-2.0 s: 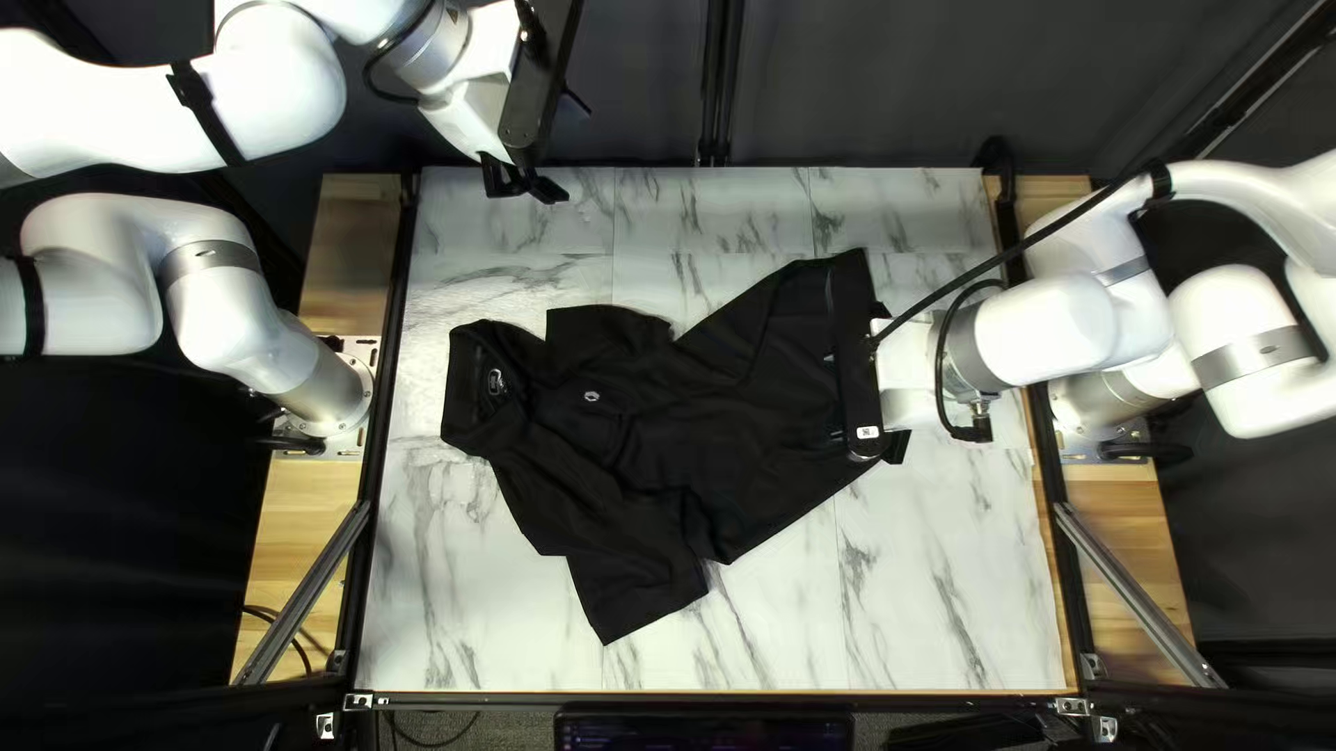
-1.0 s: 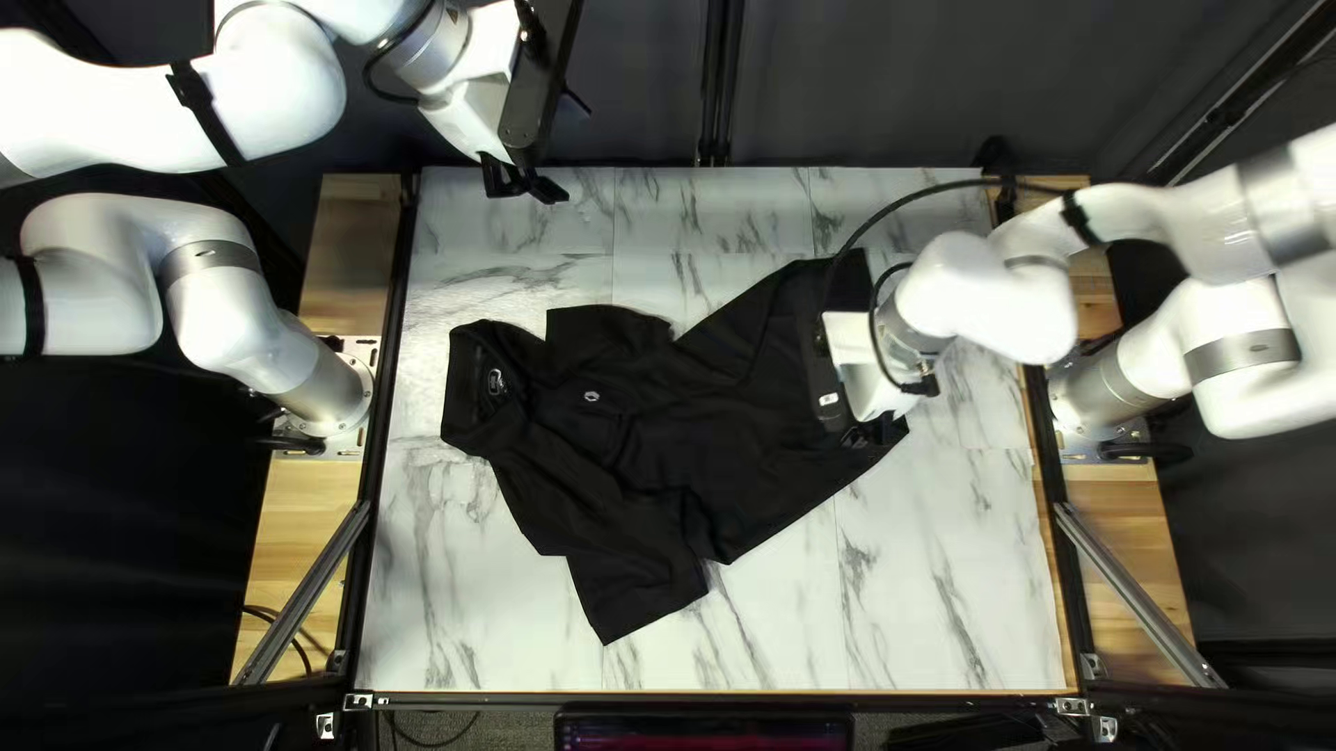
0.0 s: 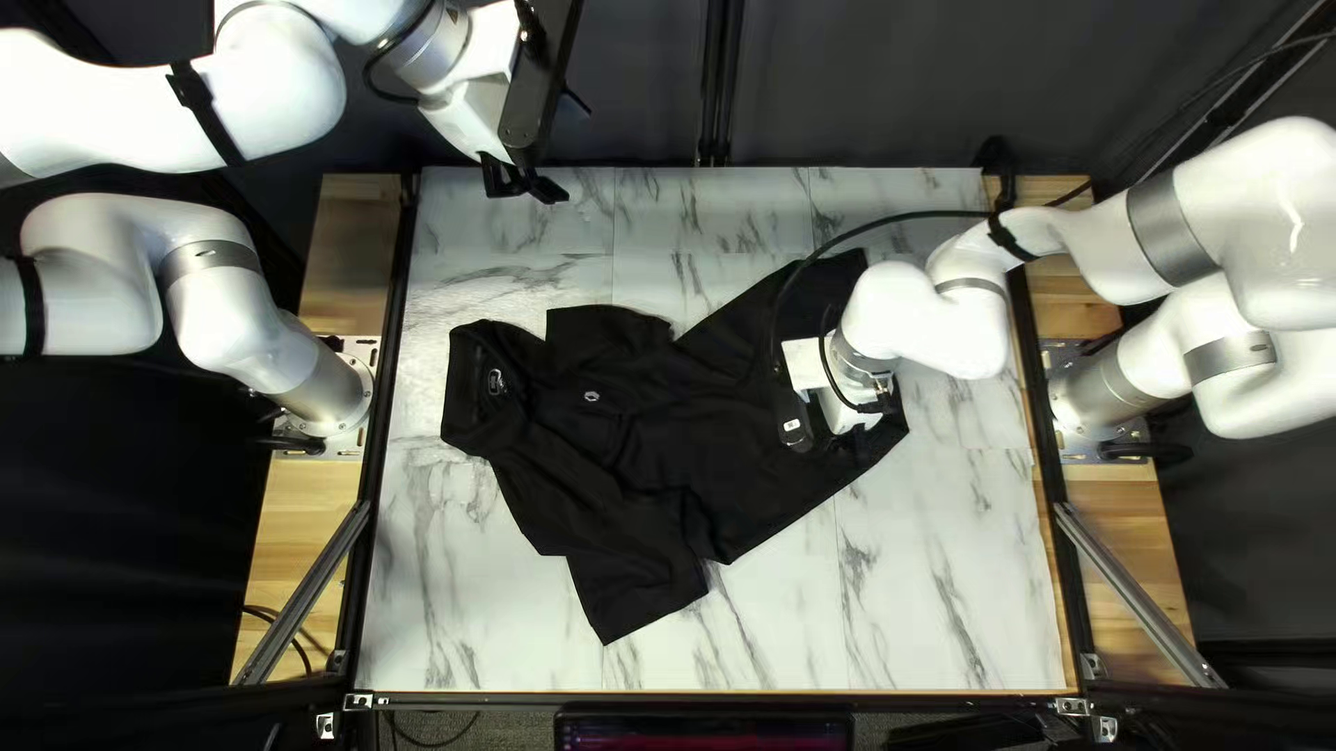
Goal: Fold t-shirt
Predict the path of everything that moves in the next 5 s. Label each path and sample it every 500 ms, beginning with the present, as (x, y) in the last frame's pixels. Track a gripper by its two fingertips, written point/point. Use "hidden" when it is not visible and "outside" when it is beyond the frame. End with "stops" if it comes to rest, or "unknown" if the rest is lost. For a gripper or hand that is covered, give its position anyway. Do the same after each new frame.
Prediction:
right gripper: (839, 457)/(822, 415) (837, 460)/(819, 419) (839, 474)/(819, 431) (842, 489)/(821, 445) (845, 505)/(822, 460) (845, 497)/(821, 453) (844, 481)/(820, 440) (843, 466)/(818, 426) stops

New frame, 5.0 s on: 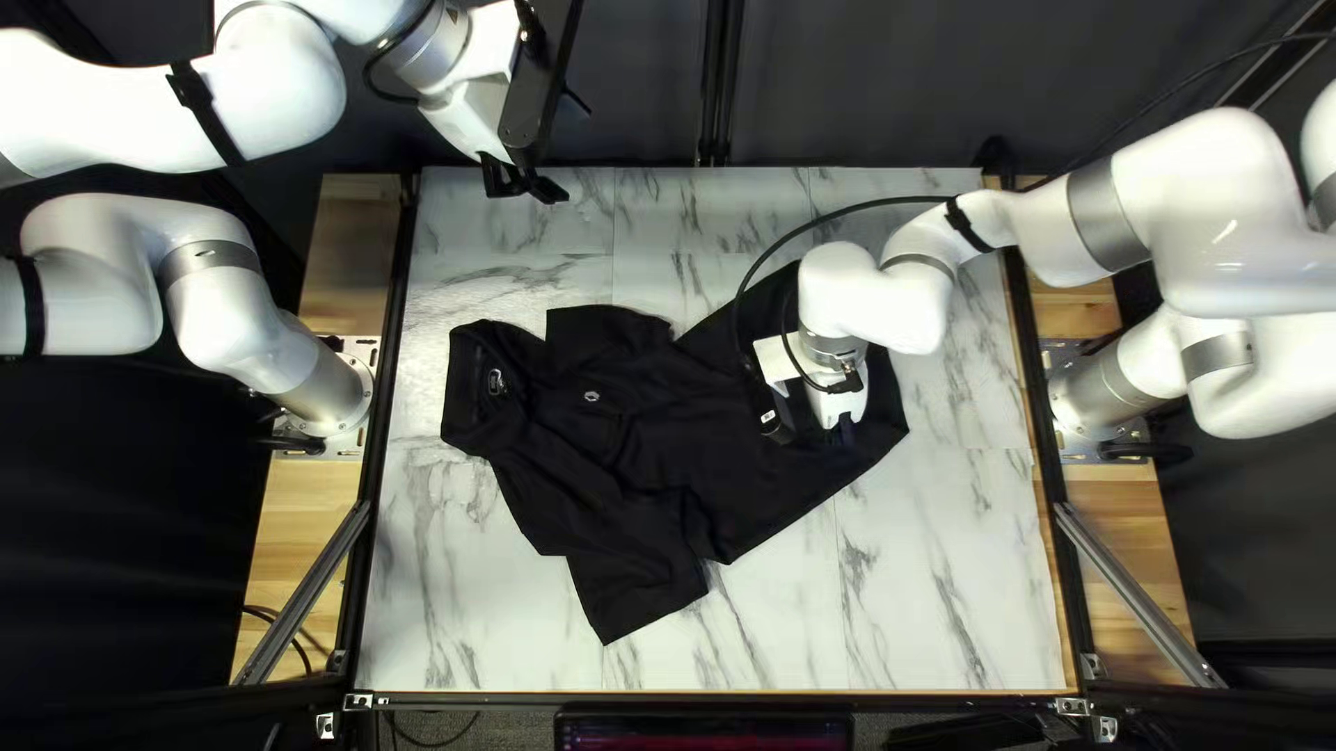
black polo shirt: (676, 434) (676, 434) (676, 434) (676, 434) (676, 434) (678, 434) (685, 438) (696, 442) stops
right gripper: (841, 457)/(816, 423) (841, 460)/(818, 425) (826, 444)/(808, 416) (823, 437)/(815, 426) (825, 440)/(820, 434) (833, 470)/(828, 464) (873, 521)/(871, 515) (918, 533)/(915, 527) (936, 554)/(930, 526) (940, 557)/(930, 510) (946, 547)/(936, 497)

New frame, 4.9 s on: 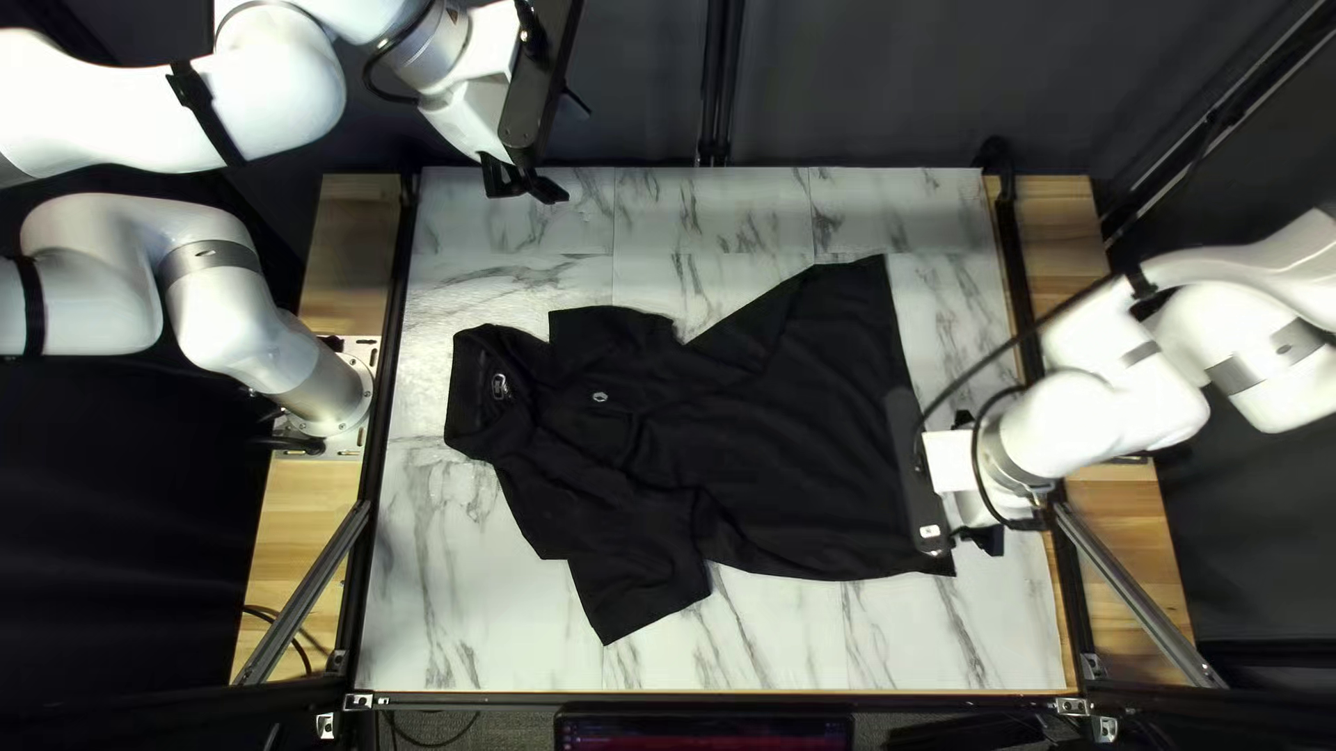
right gripper: (946, 544)/(935, 494) (946, 558)/(937, 508) (927, 555)/(918, 507) (936, 555)/(928, 507) (939, 556)/(931, 508) (934, 558)/(927, 510) (929, 559)/(923, 511) (924, 557)/(918, 509) (930, 561)/(924, 512) (930, 533)/(922, 482) (939, 482)/(929, 430)

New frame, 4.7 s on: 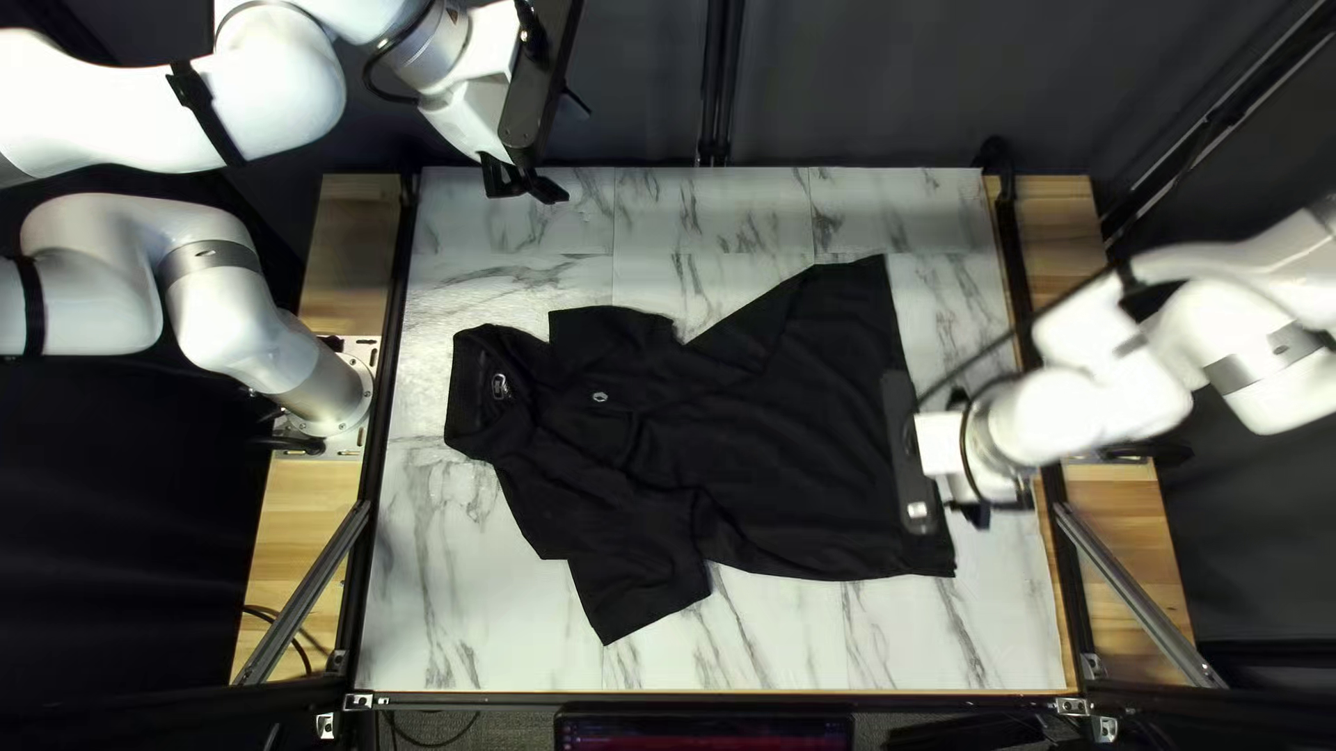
right gripper: (927, 515)/(918, 463) (945, 464)/(934, 411) (964, 413)/(950, 359) (1030, 337)/(1020, 274) (1102, 280)/(1094, 207) stops

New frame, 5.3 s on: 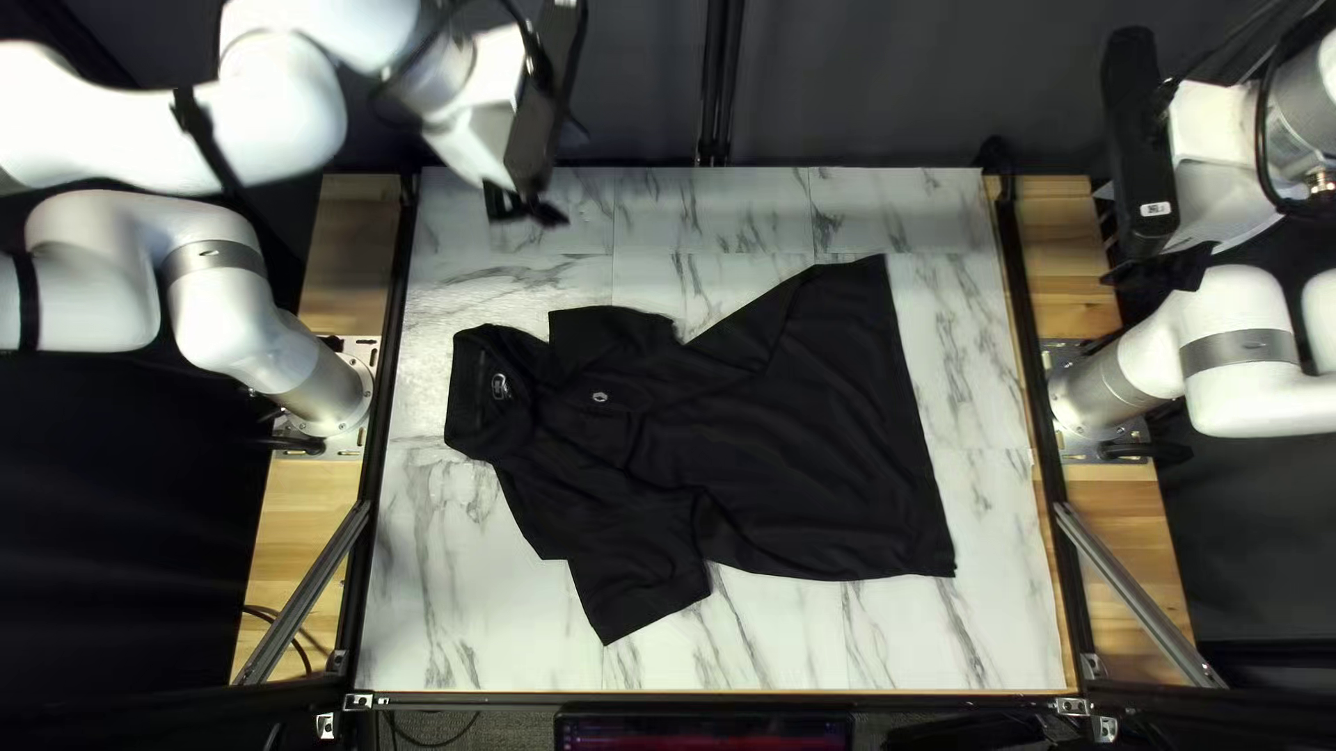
left gripper: (568, 219)/(547, 225) (605, 361)/(590, 402) (625, 451)/(609, 505) (630, 501)/(607, 551) (635, 551)/(605, 597) (629, 580)/(595, 620) (624, 609)/(584, 643) (629, 607)/(589, 640) (634, 604)/(594, 638) stops

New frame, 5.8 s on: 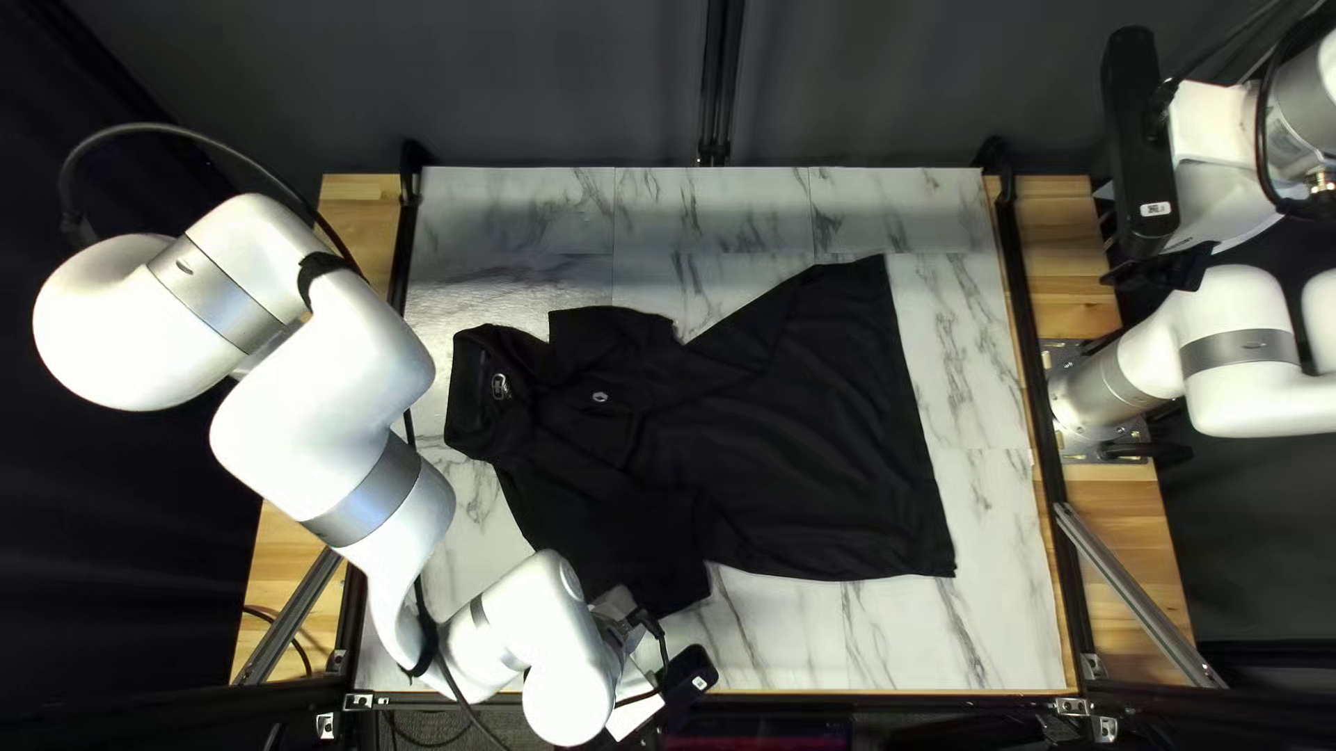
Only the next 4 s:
left gripper: (643, 601)/(607, 634) (627, 615)/(617, 624) (624, 620)/(618, 626) (608, 655)/(602, 661) (583, 683)/(577, 689) (551, 691)/(543, 696) (537, 684)/(515, 697) (562, 659)/(519, 688) (617, 596)/(577, 634)

